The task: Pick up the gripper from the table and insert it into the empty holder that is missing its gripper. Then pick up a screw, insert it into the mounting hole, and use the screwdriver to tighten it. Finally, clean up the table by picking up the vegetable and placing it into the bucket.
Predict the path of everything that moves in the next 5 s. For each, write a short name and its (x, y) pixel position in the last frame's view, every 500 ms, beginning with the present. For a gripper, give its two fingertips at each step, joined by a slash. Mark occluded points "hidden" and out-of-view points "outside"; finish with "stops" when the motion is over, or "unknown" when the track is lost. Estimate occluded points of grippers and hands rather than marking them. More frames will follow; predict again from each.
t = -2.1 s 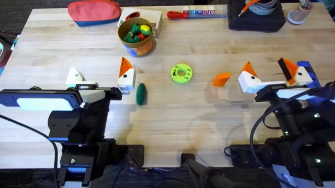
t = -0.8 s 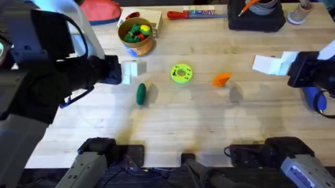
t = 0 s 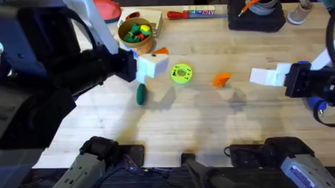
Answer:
left gripper: (107, 48)/(165, 47) (106, 20)/(168, 32) (108, 30)/(166, 46) (115, 60)/(163, 73) (118, 64)/(163, 77) (119, 65)/(164, 77) (143, 73)/(181, 104) (144, 73)/(182, 106) stops
right gripper: (252, 76)/(282, 78) (251, 92)/(280, 94) (250, 94)/(280, 96) (250, 94)/(280, 96) (250, 94)/(280, 96) (250, 94)/(280, 96) (250, 90)/(280, 94) (251, 75)/(277, 88) (251, 76)/(276, 90) (237, 77)/(258, 82) (220, 90)/(233, 76)

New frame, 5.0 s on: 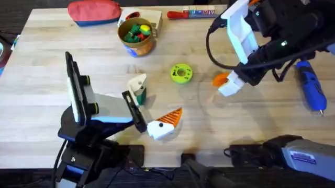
orange gripper finger: (221, 79) (221, 79) (221, 79) (222, 75) (217, 72) (203, 72) (172, 80) (158, 82) (152, 81) (147, 80) (144, 80)
left gripper: (146, 74)/(182, 108) (146, 74)/(182, 108) (146, 74)/(182, 108) (146, 74)/(182, 108) (146, 74)/(182, 108) (146, 74)/(182, 108) (146, 74)/(182, 107) (145, 75)/(182, 105) (143, 74)/(180, 103) (140, 73)/(178, 98) (140, 72)/(177, 94)
right gripper: (220, 90)/(233, 76) (218, 85)/(226, 76) (219, 83)/(223, 78) (221, 75)/(224, 75) (218, 70)/(221, 74) (209, 69)/(213, 75) (180, 74)/(185, 82) (166, 76)/(172, 84) (158, 74)/(164, 83) (150, 73)/(156, 82) (142, 73)/(149, 82)

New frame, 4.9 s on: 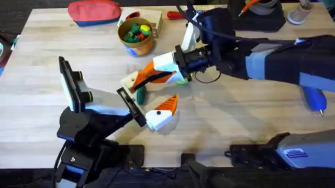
left gripper: (138, 72)/(176, 94) (158, 77)/(179, 98) (161, 78)/(179, 99) (161, 78)/(180, 99) stops
right gripper: (143, 73)/(149, 81) (139, 73)/(153, 86) (162, 60)/(174, 69) (170, 72)/(180, 76) (169, 76)/(179, 77) (171, 74)/(176, 76) (173, 68)/(176, 70) (173, 60)/(176, 61) (166, 53)/(169, 54) (139, 68)/(142, 69) (136, 75)/(139, 77)

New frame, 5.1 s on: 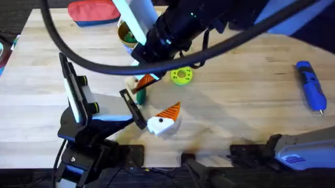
orange gripper finger: (147, 81) (147, 81) (147, 81) (147, 81) (148, 83) (153, 89) (156, 93) stops
small black screw: hidden hidden hidden hidden (137, 82) (142, 89) (144, 93) stops
left gripper: (161, 77)/(180, 101) (161, 77)/(180, 101) (161, 77)/(180, 101) (161, 77)/(180, 101) (162, 79)/(179, 100) (167, 85)/(174, 93) (170, 88)/(171, 89) stops
right gripper: (136, 76)/(139, 77) (136, 78)/(138, 79) (132, 81)/(141, 78) (147, 74)/(163, 61) (186, 65)/(204, 48) (211, 88)/(231, 68) (232, 86)/(253, 74) (251, 67)/(273, 65) (284, 69)/(308, 69) (295, 73)/(321, 75) (294, 74)/(319, 78)

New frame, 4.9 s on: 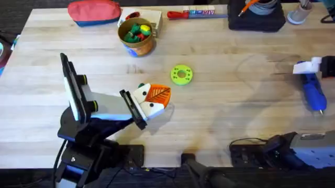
blue electric screwdriver: (312, 87) (310, 87) (299, 87) (316, 54) (300, 20) (191, 8) (143, 31) (125, 40) stops
right gripper: (294, 73)/(320, 77) (292, 76)/(314, 80) (289, 74)/(307, 82) (312, 40)/(330, 45) (312, 0)/(325, 3) outside (104, 30)/(125, 16) (103, 29)/(124, 15) (103, 31)/(123, 16) (104, 35)/(122, 20) (105, 37)/(122, 22)

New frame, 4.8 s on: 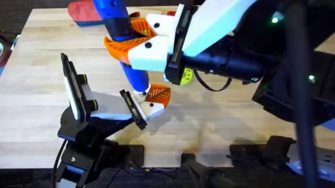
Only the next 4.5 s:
orange gripper finger: (156, 93) (156, 93) (156, 93) (156, 93) (156, 93) (156, 93) (148, 85) (141, 79) hidden hidden
small black screw: (144, 93) (144, 93) (144, 93) (144, 93) (144, 93) (144, 93) (137, 85) (131, 79) hidden hidden
blue electric screwdriver: (123, 40) (124, 41) (157, 4) (209, 25) hidden hidden hidden (218, 44) stops
left gripper: (170, 88)/(171, 89) (170, 88)/(171, 89) (170, 88)/(171, 89) (170, 88)/(171, 89) (170, 88)/(171, 89) (170, 88)/(171, 89) (162, 80)/(174, 91) (153, 75)/(174, 92) (141, 81)/(165, 93) (130, 88)/(157, 95)
right gripper: (104, 37)/(121, 22) (105, 37)/(122, 22) outside (196, 11)/(208, 9) (207, 51)/(207, 38) (206, 61)/(211, 33) (202, 51)/(214, 31) (199, 43)/(216, 29) (197, 42)/(215, 27) (196, 40)/(214, 26)

